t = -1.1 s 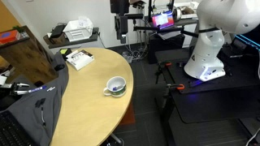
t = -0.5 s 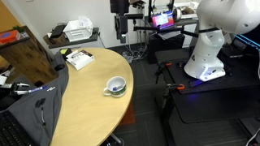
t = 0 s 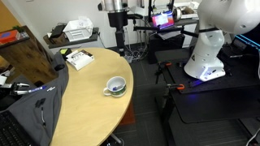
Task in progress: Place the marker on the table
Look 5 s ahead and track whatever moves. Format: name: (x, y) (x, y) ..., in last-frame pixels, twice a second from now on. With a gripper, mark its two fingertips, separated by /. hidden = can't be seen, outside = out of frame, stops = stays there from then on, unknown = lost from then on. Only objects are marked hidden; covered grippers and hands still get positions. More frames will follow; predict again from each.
marker with blue cap: (119, 87) (119, 87) (119, 87) (119, 87) (119, 87) (118, 87) (117, 85) (114, 77) (113, 68) (115, 65) (118, 67)
gripper: (122, 49)/(122, 56) (125, 64)/(120, 74) (121, 76)/(116, 83) (119, 82)/(114, 89) (117, 82)/(113, 87) (120, 85)/(116, 90) (119, 87)/(117, 89) (115, 77)/(114, 79) (111, 65)/(110, 67) (118, 63)/(117, 65) (121, 67)/(118, 69)

